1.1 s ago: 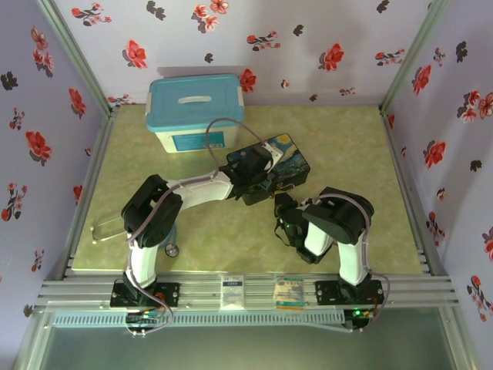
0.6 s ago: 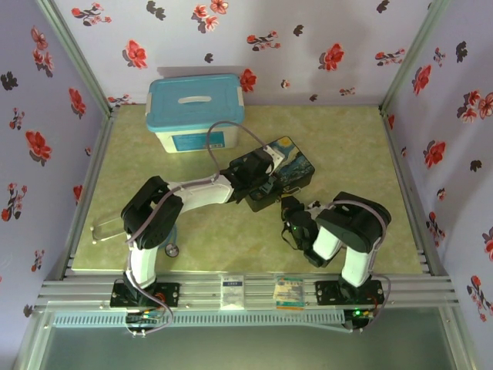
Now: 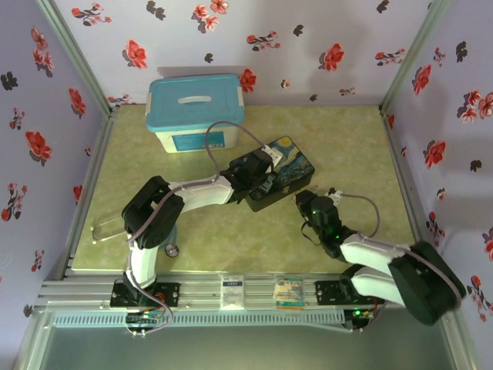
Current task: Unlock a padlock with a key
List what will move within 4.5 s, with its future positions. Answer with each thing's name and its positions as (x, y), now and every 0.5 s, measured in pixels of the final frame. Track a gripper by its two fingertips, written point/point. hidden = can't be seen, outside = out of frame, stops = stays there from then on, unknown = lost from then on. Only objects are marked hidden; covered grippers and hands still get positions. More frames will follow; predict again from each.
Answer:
Starry Night tin box: (273, 173) (273, 173) (273, 173) (263, 173) (256, 170) (250, 168) (243, 165) stops
brass padlock with key: (303, 196) (305, 211) (310, 222) stops
robot's left gripper: (263, 166)/(272, 172) (240, 157)/(252, 163) (247, 172)/(269, 190) (241, 183)/(260, 200) (223, 177)/(244, 193) (218, 175)/(240, 190) (189, 177)/(214, 188) (145, 183)/(176, 182) (121, 184)/(149, 177) (132, 178)/(158, 174)
robot's right gripper: (301, 192)/(302, 194) (303, 205)/(304, 207) (307, 218)/(309, 220) (309, 225)/(311, 226) (312, 222)/(321, 228) (315, 212)/(325, 217) (316, 194)/(328, 199) (344, 176)/(362, 183) (340, 178)/(361, 183) (339, 169)/(365, 178)

